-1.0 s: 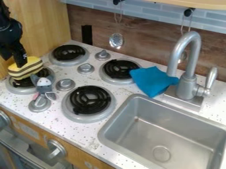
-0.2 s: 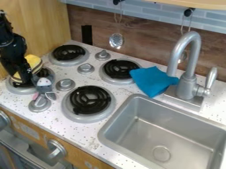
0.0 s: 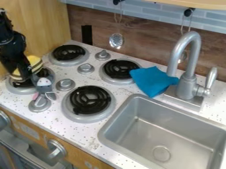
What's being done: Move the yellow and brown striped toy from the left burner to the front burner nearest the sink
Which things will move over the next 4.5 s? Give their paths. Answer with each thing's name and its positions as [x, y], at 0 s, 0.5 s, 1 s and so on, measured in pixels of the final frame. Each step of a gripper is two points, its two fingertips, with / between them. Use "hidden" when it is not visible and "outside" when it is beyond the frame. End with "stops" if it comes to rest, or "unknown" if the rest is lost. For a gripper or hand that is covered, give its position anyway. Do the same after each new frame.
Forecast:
yellow and brown striped toy: [26, 69] [29, 66] [27, 64] [23, 61] [19, 58] [45, 71] [70, 84] [83, 89] [87, 90] [91, 91]
black robot gripper: [26, 80]/[11, 73] [28, 73]/[13, 68] [24, 73]/[11, 68] [19, 71]/[6, 66] [14, 68]/[1, 63] [39, 81]/[26, 75] [63, 94]/[51, 87] [75, 96]/[63, 87] [79, 90]/[66, 81] [81, 85]/[69, 76]

